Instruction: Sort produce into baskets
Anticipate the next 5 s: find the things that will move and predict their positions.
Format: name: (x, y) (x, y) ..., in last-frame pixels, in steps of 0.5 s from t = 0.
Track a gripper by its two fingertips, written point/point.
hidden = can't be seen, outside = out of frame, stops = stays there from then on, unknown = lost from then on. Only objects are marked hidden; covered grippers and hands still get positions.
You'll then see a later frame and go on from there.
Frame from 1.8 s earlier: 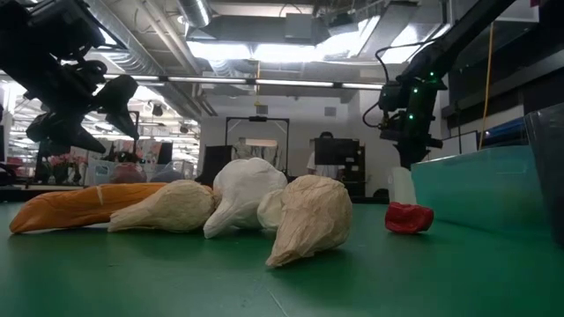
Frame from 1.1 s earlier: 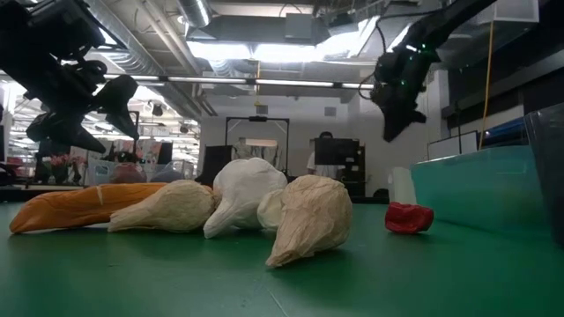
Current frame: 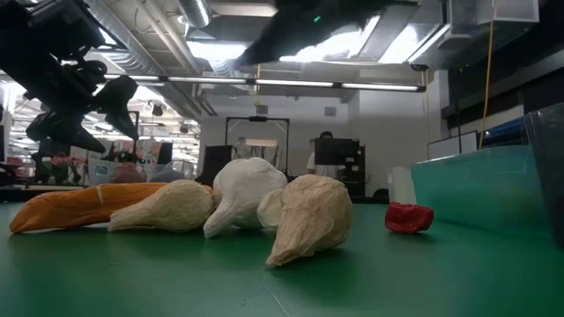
robot's right gripper: (241, 47)/(239, 52) (190, 100)/(194, 103) (152, 115)/(153, 124) (151, 157)/(149, 160) (159, 183)/(159, 186) (160, 194)/(160, 197) (161, 198)/(161, 199) (174, 159)/(173, 162) (246, 56)/(241, 62) (385, 12)/(378, 24) (522, 74)/(517, 85)

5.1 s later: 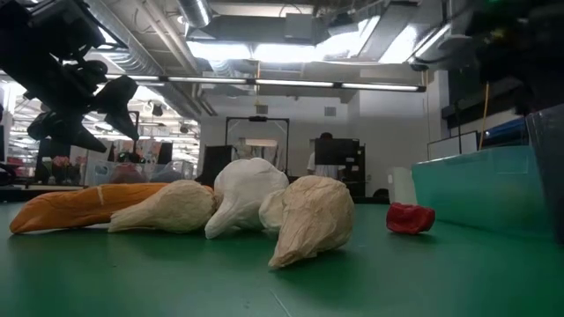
robot's right gripper: (551, 91)/(548, 101) (539, 96)/(541, 105) (548, 128)/(550, 134) outside outside outside (446, 9)/(426, 29) (404, 33)/(381, 54) (380, 78)/(362, 108) (382, 145)/(379, 160) (411, 174)/(400, 182)

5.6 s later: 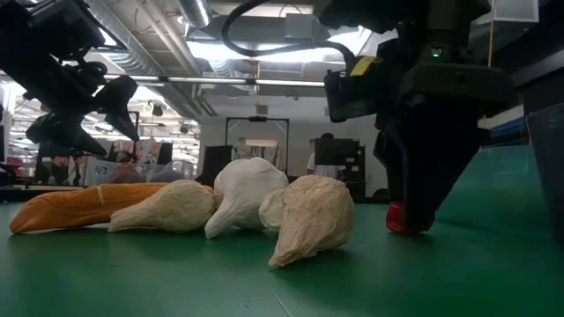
small red pepper: (410, 217) (397, 203) (415, 152) (449, 108) hidden hidden hidden hidden hidden hidden hidden
robot's right gripper: (415, 202)/(402, 205) (404, 204)/(398, 204) (409, 135)/(403, 138) (489, 80)/(483, 83) outside outside outside (494, 1)/(490, 26) outside outside/(288, 28) (251, 54)/(254, 83)

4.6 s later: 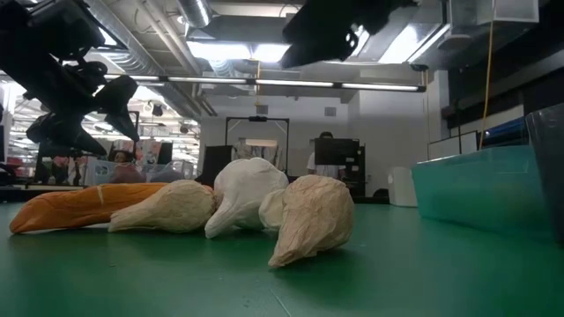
white garlic bulb: (248, 195) (248, 195) (248, 195) (248, 195) (249, 195) (262, 160) (301, 110) (352, 113) (402, 116) (419, 138) (416, 160)
robot's right gripper: (286, 7)/(283, 41) (245, 70)/(249, 95) (228, 107)/(233, 128) (229, 144)/(237, 165) (232, 150)/(239, 166) (242, 128)/(248, 143) (298, 71)/(300, 81) (384, 81)/(385, 81) (417, 100)/(425, 98) (412, 132)/(422, 132) (408, 159)/(417, 158)

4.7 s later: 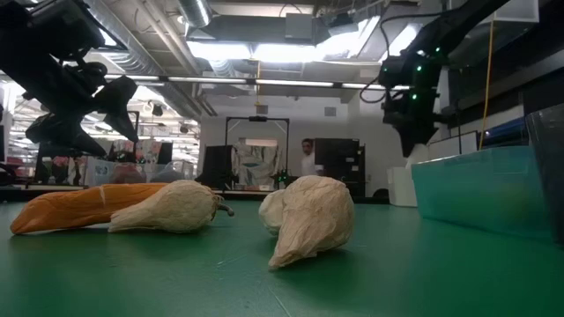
white garlic bulb: (418, 152) (414, 166) hidden hidden hidden hidden hidden hidden hidden hidden hidden
tan garlic bulb: (314, 218) (314, 218) (314, 218) (314, 218) (314, 218) (314, 218) (314, 218) (314, 219) (315, 219) (315, 220) (303, 122)
small cream garlic bulb: (282, 211) (282, 211) (282, 211) (282, 211) (282, 211) (282, 211) (282, 211) (280, 211) (275, 211) (271, 211) (271, 210)
robot's right gripper: (410, 146)/(419, 145) (408, 162)/(417, 160) (407, 159)/(420, 157) (396, 108)/(408, 113) (366, 15)/(359, 44) outside outside/(272, 1) (346, 69)/(268, 106) (361, 140)/(280, 175) (344, 161)/(292, 187) (319, 81)/(283, 110)

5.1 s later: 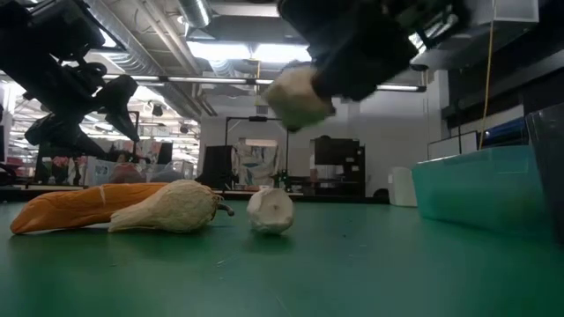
tan garlic bulb: (300, 97) (329, 92) (386, 118) (407, 135) (428, 152) hidden hidden hidden hidden hidden hidden
robot's right gripper: (310, 54)/(279, 84) (329, 72)/(319, 85) (386, 104)/(382, 110) (420, 121)/(424, 120) (434, 137)/(441, 134) (444, 167)/(451, 163) (439, 166)/(452, 162) (397, 104)/(409, 118) (372, 21)/(359, 55) outside (278, 133)/(266, 145)

